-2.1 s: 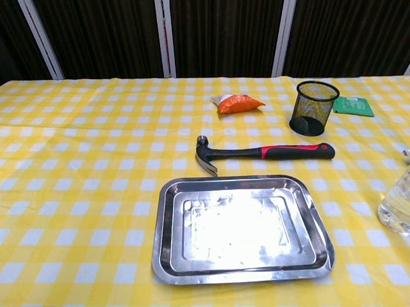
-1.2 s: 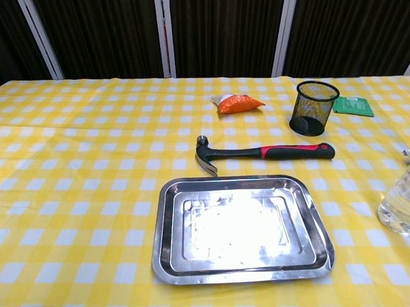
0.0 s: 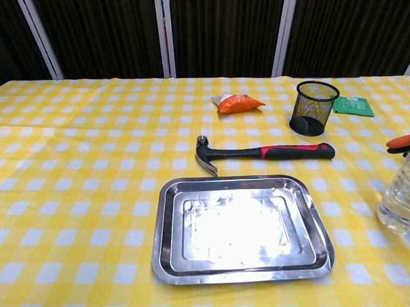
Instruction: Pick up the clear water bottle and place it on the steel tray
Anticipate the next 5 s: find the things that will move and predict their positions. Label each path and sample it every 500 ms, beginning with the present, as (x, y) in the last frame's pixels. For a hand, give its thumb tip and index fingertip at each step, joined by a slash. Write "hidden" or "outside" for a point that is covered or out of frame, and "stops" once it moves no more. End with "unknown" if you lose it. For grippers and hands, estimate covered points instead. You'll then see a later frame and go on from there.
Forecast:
clear water bottle: (400, 198) (401, 201) (394, 173) (377, 130) (351, 112) (374, 67) (395, 29) (385, 70) (392, 93) hidden hidden
robot hand with orange fingertips: (409, 195)/(387, 145) (402, 211)/(390, 182) (382, 185)/(372, 166) (347, 162)/(337, 145) (309, 158)/(300, 143) (333, 116)/(322, 104) outside (361, 72)/(344, 72) (386, 82)/(367, 78) outside outside

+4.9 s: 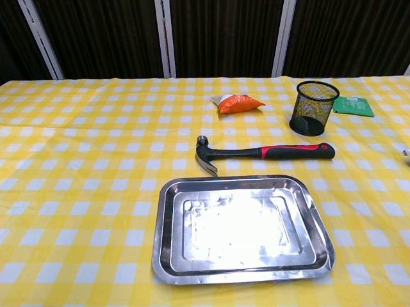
clear water bottle: hidden (405, 104) (394, 133) hidden hidden (393, 133) (398, 145) hidden (368, 123) (286, 131) (274, 154)
robot hand with orange fingertips: outside outside (402, 95)/(384, 84) outside outside (387, 116)/(374, 101) (395, 118)/(387, 106) outside (323, 157)/(316, 141) (241, 165)/(241, 152) (231, 182)/(235, 169)

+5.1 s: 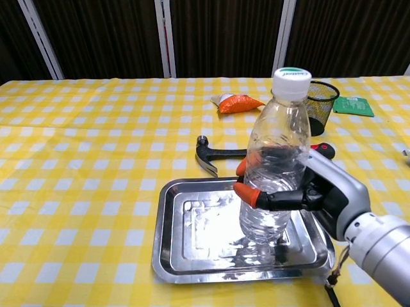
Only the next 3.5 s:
clear water bottle: (276, 159) (274, 169) (267, 185) (258, 195) (265, 194) (281, 191) (289, 195) (288, 195)
robot hand with orange fingertips: (234, 186)/(238, 173) (231, 196)/(235, 181) (228, 211)/(231, 195) (219, 237)/(219, 194) (233, 236)/(238, 172) (323, 228)/(304, 155) (403, 243)/(368, 161) outside

